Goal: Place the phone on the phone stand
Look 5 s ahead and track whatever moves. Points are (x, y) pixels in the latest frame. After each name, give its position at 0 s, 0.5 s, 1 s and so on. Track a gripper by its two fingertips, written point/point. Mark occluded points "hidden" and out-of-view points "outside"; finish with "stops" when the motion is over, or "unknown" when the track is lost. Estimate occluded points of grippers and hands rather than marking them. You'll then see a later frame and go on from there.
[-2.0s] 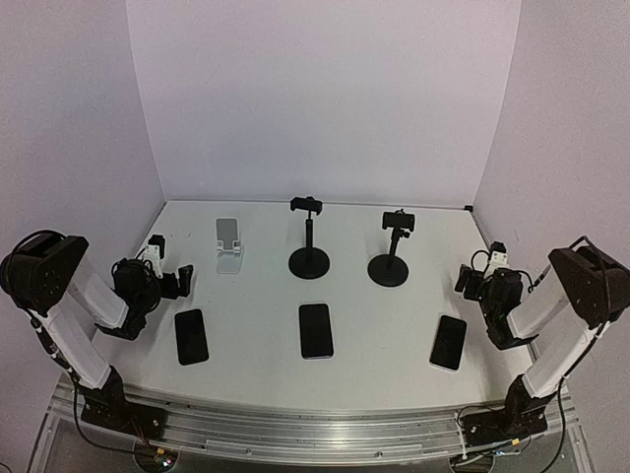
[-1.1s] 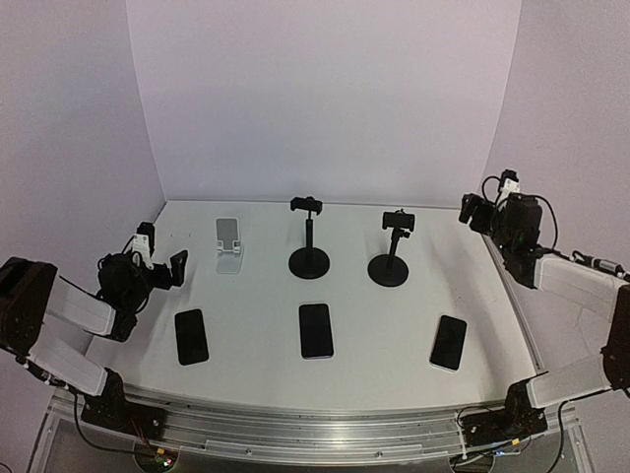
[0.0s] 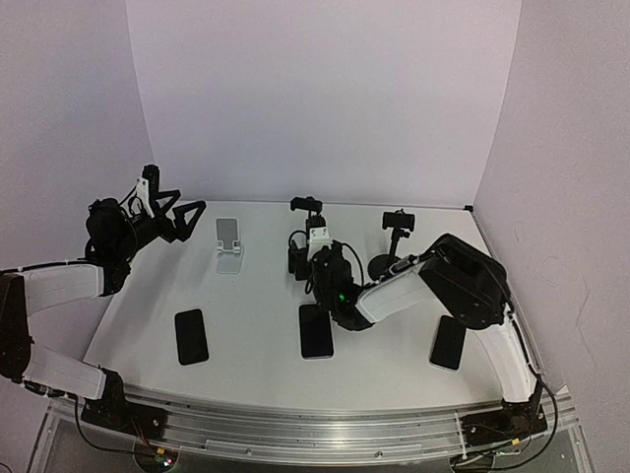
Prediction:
black round-base phone stand: (309, 241) (309, 241) (310, 241) (298, 259) (281, 277) stops
robot's right gripper: (293, 242)/(323, 239) (304, 219)/(328, 218) (304, 222)/(312, 221) (291, 241)/(295, 239) (274, 257)/(278, 255) (271, 276)/(295, 263) (267, 280)/(307, 268) (294, 339)/(333, 329) (299, 347)/(338, 337) (302, 345)/(336, 338) (309, 345)/(335, 340)

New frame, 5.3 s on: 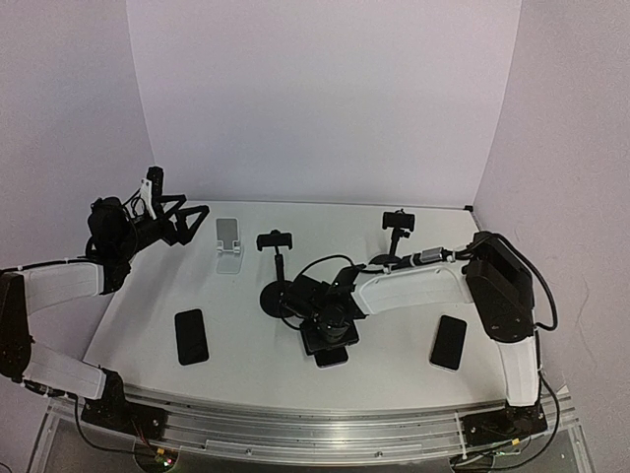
black smartphone: (327, 339) (329, 331) (297, 278) (259, 221) (252, 222) (254, 220) (253, 219) (250, 223) (252, 224) (258, 211) (256, 203)
robot's left gripper: (184, 198)/(206, 208) (183, 189)/(203, 202) (216, 144)/(224, 155) (252, 167)/(254, 183) (254, 182)/(255, 190) (256, 190)/(256, 191) (251, 196)/(250, 198) (248, 202)/(248, 204) (246, 186)/(238, 203) (251, 188)/(238, 202) (257, 181)/(249, 191)
robot's right gripper: (312, 347)/(338, 341) (320, 341)/(348, 332) (284, 271)/(317, 260) (247, 236)/(281, 221) (243, 235)/(275, 219) (241, 232)/(274, 216) (277, 207)/(307, 191) (251, 237)/(260, 227) (254, 233)/(254, 232) (259, 214)/(260, 213) (258, 214)/(258, 213)

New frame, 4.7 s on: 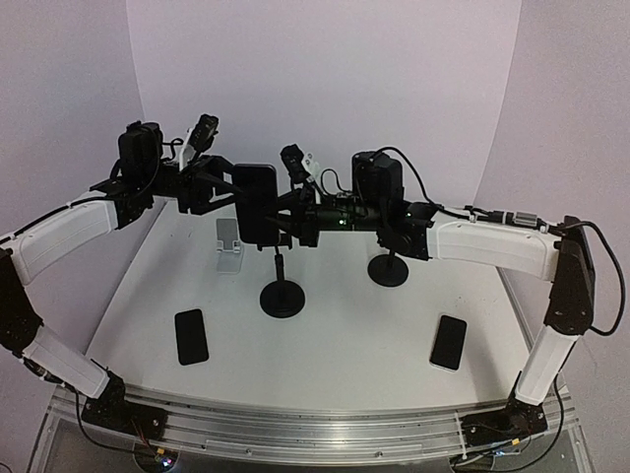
black smartphone: (256, 204) (256, 203) (258, 196) (267, 196) (269, 199) (266, 201) (263, 200) (261, 199) (261, 199) (261, 200) (262, 204)
robot's left gripper: (253, 181)/(243, 193) (262, 187)/(257, 193) (264, 184)/(263, 186) (273, 191)/(273, 192) (272, 188)/(272, 189) (268, 188)/(268, 190) (265, 187)/(266, 189) (262, 186)/(263, 188) (263, 187)/(263, 188) (263, 187)/(263, 188) (263, 194)/(263, 195)
robot's right gripper: (258, 214)/(259, 213) (257, 214)/(258, 213) (259, 207)/(261, 203) (304, 222)/(324, 218) (290, 253)/(308, 247) (285, 252)/(303, 245) (280, 253)/(301, 243) (280, 255)/(303, 245) (278, 256)/(303, 245) (278, 245)/(293, 239) (283, 246)/(292, 243)

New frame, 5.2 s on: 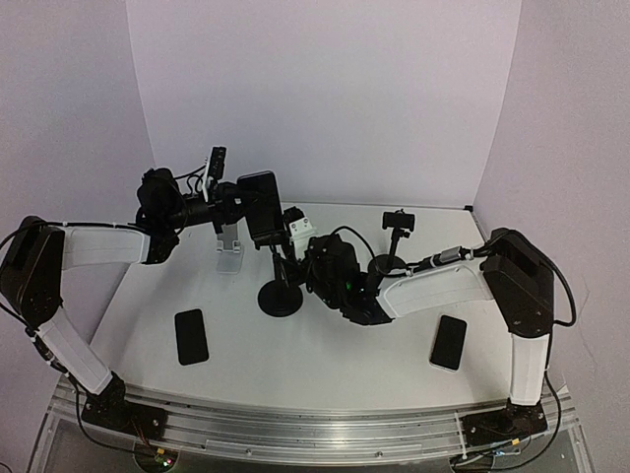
black smartphone: (262, 206) (269, 205) (271, 205) (270, 208) (269, 212) (266, 218) (262, 222) (261, 219) (271, 205) (271, 208) (272, 212)
robot's left gripper: (264, 194)/(264, 196) (272, 194)/(272, 196) (274, 191)/(275, 193) (273, 195)/(273, 196) (273, 201)/(274, 203) (271, 208)/(271, 210) (262, 217)/(262, 219) (264, 207)/(264, 209) (276, 195)/(276, 197) (273, 201)/(274, 203) (273, 205)/(273, 207)
robot's right gripper: (284, 246)/(291, 243) (290, 243)/(292, 242) (290, 243)/(291, 243) (290, 244)/(291, 244) (290, 244)/(291, 244) (288, 246)/(289, 245) (301, 237)/(302, 237) (294, 241)/(294, 241) (287, 245)/(288, 244) stops

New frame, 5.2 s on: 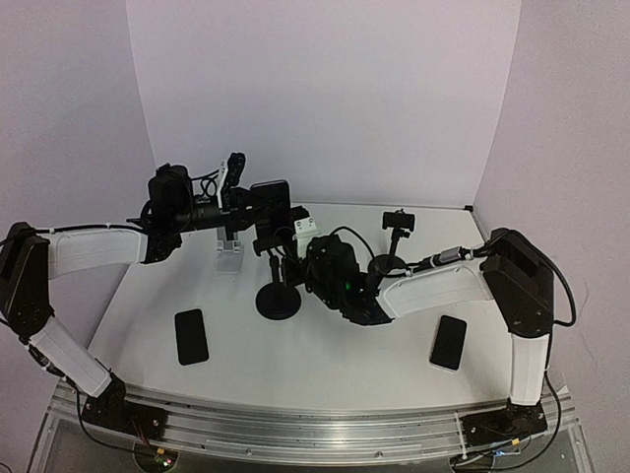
black smartphone: (272, 213) (269, 213) (266, 214) (263, 216) (260, 216) (258, 216) (261, 215) (264, 216) (265, 217) (265, 224) (264, 236)
robot's left gripper: (274, 203)/(275, 205) (271, 204)/(271, 205) (268, 205)/(269, 206) (265, 206)/(266, 208) (261, 206)/(262, 207) (260, 207)/(261, 209) (262, 206)/(264, 208) (267, 210)/(268, 211) (269, 213)/(270, 215) (269, 217)/(270, 218) (268, 237)/(268, 239)

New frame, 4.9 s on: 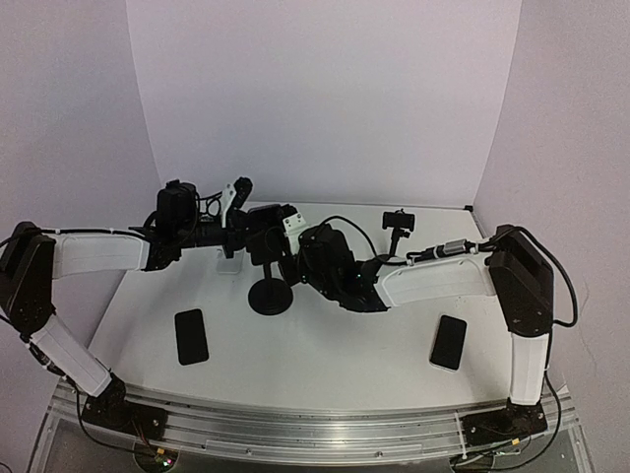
robot's left gripper: (268, 231)/(269, 233) (267, 233)/(268, 235) (265, 231)/(266, 233) (263, 231)/(264, 232) (262, 226)/(264, 232) (255, 231)/(262, 247) (246, 254)/(251, 272) (251, 273)/(255, 293) (241, 262)/(246, 283) (217, 248)/(229, 272) (210, 235)/(225, 257)
robot's right gripper: (286, 246)/(286, 245) (286, 244)/(286, 244) (284, 244)/(285, 244) (282, 245)/(292, 241) (283, 252)/(299, 245) (286, 249)/(302, 242) (287, 252)/(304, 245) (306, 240)/(324, 234) (292, 259)/(314, 246) (267, 278)/(286, 266) (256, 273)/(271, 266)

